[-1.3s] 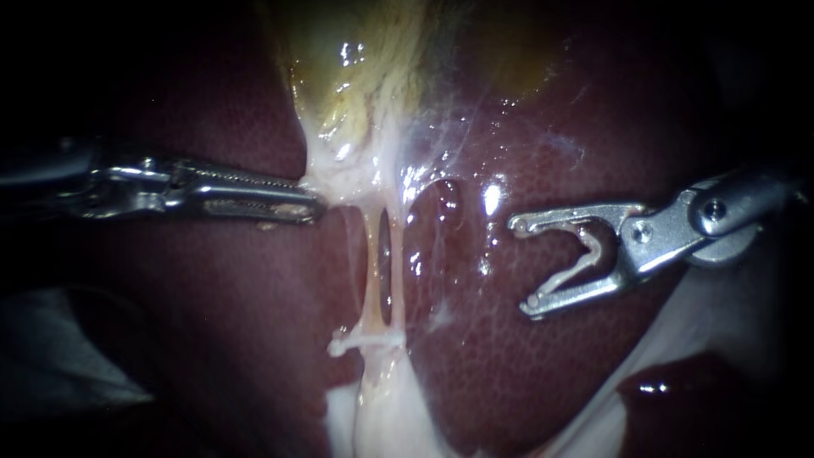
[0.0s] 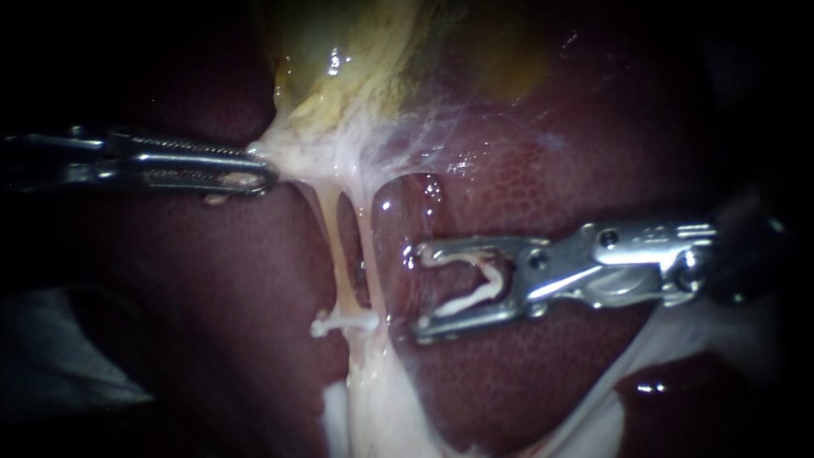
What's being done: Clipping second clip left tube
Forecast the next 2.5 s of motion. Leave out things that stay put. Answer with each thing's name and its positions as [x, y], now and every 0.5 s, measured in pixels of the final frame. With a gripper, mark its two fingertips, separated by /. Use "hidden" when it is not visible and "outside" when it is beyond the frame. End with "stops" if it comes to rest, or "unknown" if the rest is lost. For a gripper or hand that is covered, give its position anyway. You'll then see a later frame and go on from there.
white surgical clip: [467, 284] [418, 297] [369, 311] [333, 329] [324, 338] [326, 331]
white surgical clip: [343, 324] [340, 327] [338, 329] [331, 339] [325, 349] [327, 346]
right gripper: [416, 253]/[415, 335] [369, 271]/[368, 345] [322, 288]/[321, 356] [286, 308]/[286, 373] [276, 323]/[278, 377] [279, 326]/[279, 359]

